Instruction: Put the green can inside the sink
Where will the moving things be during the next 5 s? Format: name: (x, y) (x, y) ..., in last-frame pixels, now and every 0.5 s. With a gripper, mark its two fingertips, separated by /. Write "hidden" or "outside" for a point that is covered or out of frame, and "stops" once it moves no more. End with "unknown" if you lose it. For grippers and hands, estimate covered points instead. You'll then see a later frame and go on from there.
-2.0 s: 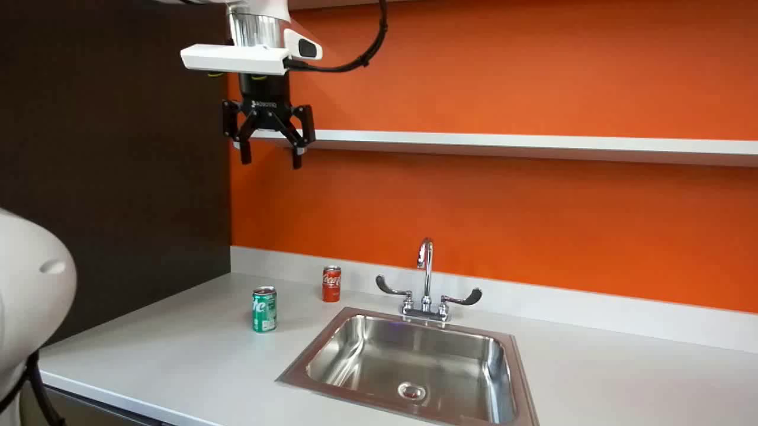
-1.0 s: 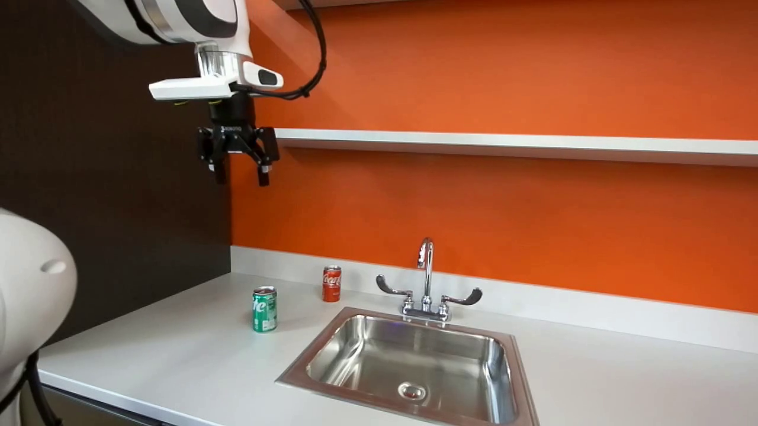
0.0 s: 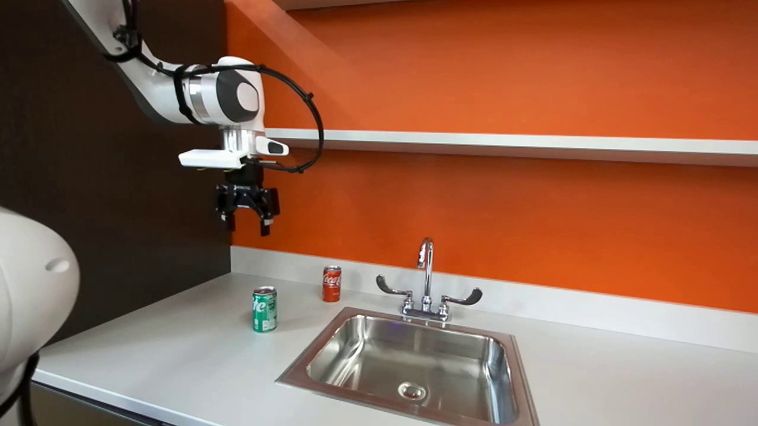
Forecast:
gripper: (266, 235)/(232, 232) (260, 258)/(227, 254) (263, 273)/(232, 269) (272, 283)/(242, 278) (277, 290)/(249, 284) (277, 295)/(250, 289) (274, 300)/(247, 294) (274, 302)/(247, 296) (275, 303)/(248, 297) (271, 306)/(254, 301) (274, 303)/(256, 298)

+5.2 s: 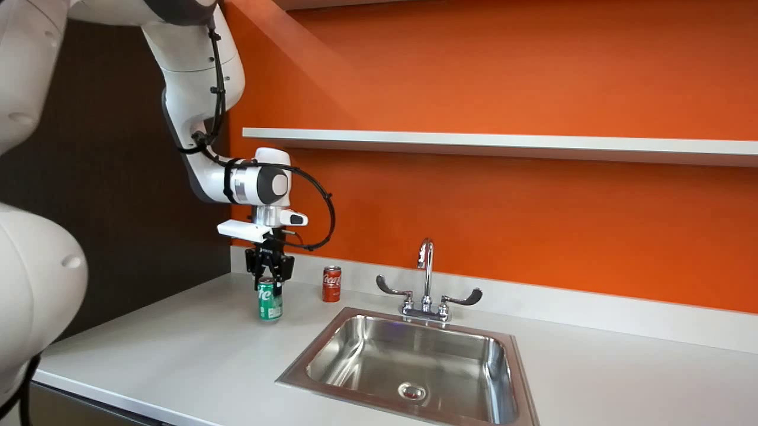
green soda can: (270, 299) (297, 300) (323, 300) (348, 308) (360, 330) (360, 349) (359, 359) (359, 370) stops
gripper: (277, 295)/(260, 290) (286, 278)/(269, 273) (319, 288)/(303, 282) (357, 306)/(343, 296) (364, 331)/(353, 318) (363, 353)/(353, 339) (361, 369)/(351, 355) (362, 375)/(353, 360) (365, 374)/(353, 355) (374, 361)/(359, 340) (382, 338)/(363, 319)

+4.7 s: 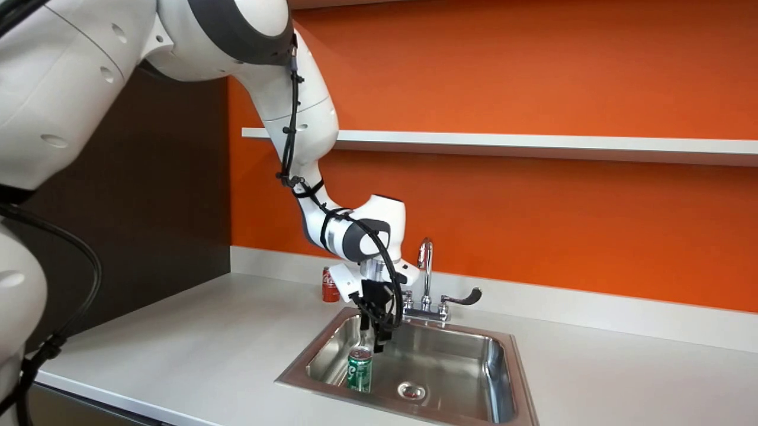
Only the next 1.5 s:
gripper: (379, 352)/(364, 331) (379, 326)/(355, 310) (354, 314)/(322, 304) (321, 311)/(283, 305)

